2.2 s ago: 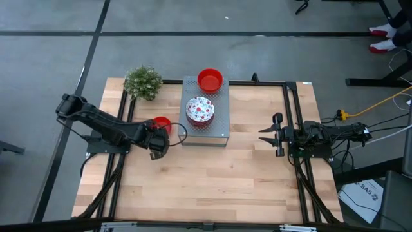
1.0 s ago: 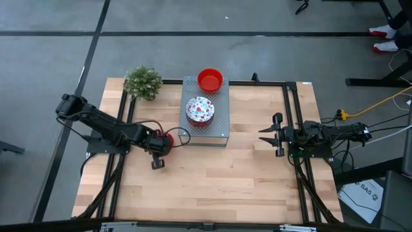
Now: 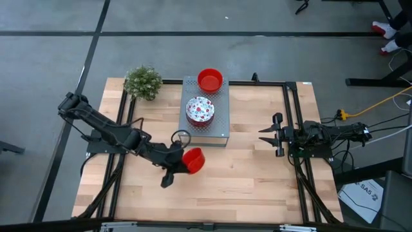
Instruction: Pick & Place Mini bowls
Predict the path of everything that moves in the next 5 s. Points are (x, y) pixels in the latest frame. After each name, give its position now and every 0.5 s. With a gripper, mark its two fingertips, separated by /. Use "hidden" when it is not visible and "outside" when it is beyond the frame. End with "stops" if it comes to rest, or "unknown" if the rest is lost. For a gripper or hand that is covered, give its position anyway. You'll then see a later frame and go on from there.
red mini bowl: (192, 160) (216, 148) (228, 119) (225, 90) (215, 76) (210, 73) (209, 77) stops
robot's left gripper: (191, 171)/(191, 171) (213, 160)/(213, 160) (224, 132)/(224, 132) (224, 99)/(224, 99) (214, 81)/(214, 81) (214, 85)/(214, 85) (212, 83)/(212, 84) (217, 81)/(218, 87) (221, 97)/(222, 103) (219, 147)/(219, 153) (192, 136)/(193, 141)

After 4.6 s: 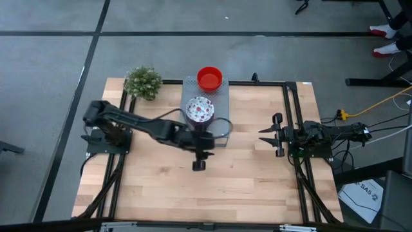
round tin with patterned lid: (200, 111) (196, 110) (192, 105) (188, 103) stops
robot's left gripper: (215, 147)/(215, 153) (187, 134)/(188, 140) (175, 125)/(177, 129) (170, 113)/(172, 117) (168, 110)/(170, 115) (168, 112)/(170, 116) (171, 123)/(172, 129) (170, 140)/(169, 146) (167, 145)/(165, 150) (166, 126)/(166, 132) (166, 125)/(166, 130)

